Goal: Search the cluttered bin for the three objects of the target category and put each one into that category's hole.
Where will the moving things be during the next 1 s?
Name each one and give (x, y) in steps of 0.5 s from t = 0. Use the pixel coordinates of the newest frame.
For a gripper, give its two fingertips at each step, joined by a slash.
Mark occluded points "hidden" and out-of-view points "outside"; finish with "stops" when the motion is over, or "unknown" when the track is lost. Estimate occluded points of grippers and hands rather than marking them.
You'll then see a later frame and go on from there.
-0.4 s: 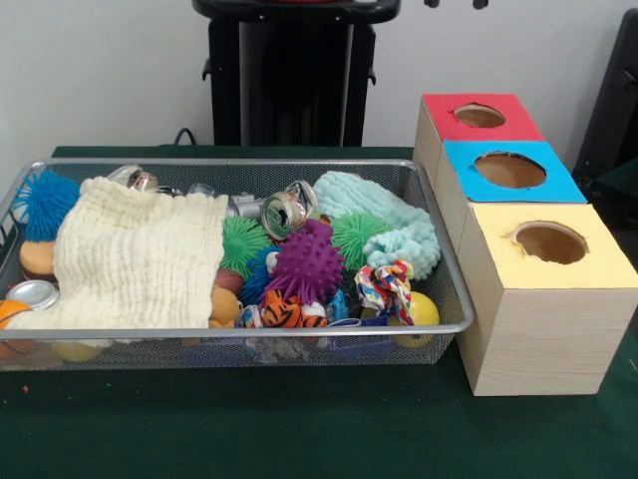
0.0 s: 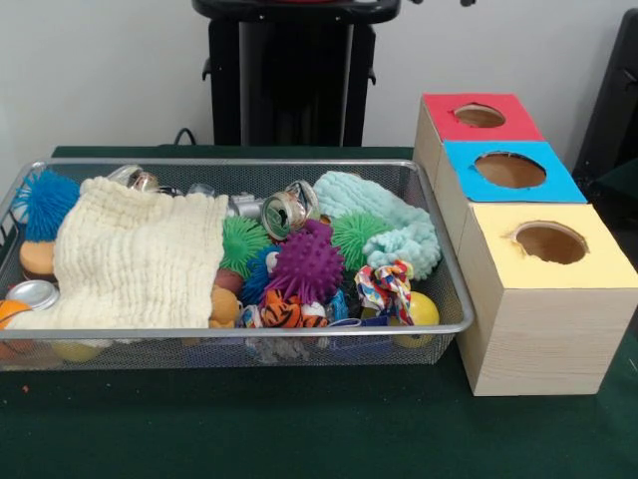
gripper: (437, 6)/(399, 3) (359, 38)/(319, 34) (336, 83)/(297, 80)

